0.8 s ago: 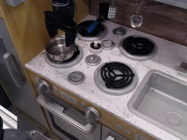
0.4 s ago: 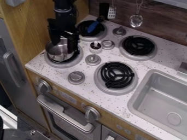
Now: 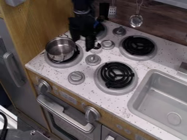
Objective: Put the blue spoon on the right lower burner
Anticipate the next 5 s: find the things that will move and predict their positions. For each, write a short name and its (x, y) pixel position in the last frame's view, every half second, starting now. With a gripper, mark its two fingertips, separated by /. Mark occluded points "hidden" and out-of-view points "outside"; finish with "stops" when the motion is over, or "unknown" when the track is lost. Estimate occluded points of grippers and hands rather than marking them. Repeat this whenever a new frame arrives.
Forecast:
blue-handled spoon: (95, 25) hidden hidden (95, 25) (95, 25) (95, 25) (97, 25) (100, 26) (109, 33) (111, 50) (109, 64)
black robot gripper: (75, 41)/(88, 51) (83, 37)/(97, 45) (86, 33)/(101, 40) (84, 31)/(99, 37) (84, 31)/(98, 36) (88, 31)/(96, 35) (91, 31)/(97, 34) (93, 32)/(99, 35) (100, 41)/(105, 44) (99, 57)/(106, 62) (96, 70)/(104, 75)

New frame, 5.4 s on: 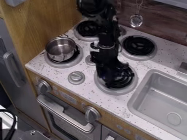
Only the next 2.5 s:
blue-handled spoon: (114, 72) (118, 77) stops
black robot gripper: (101, 77)/(109, 82) (104, 68)/(117, 74) (103, 55)/(121, 64) stops

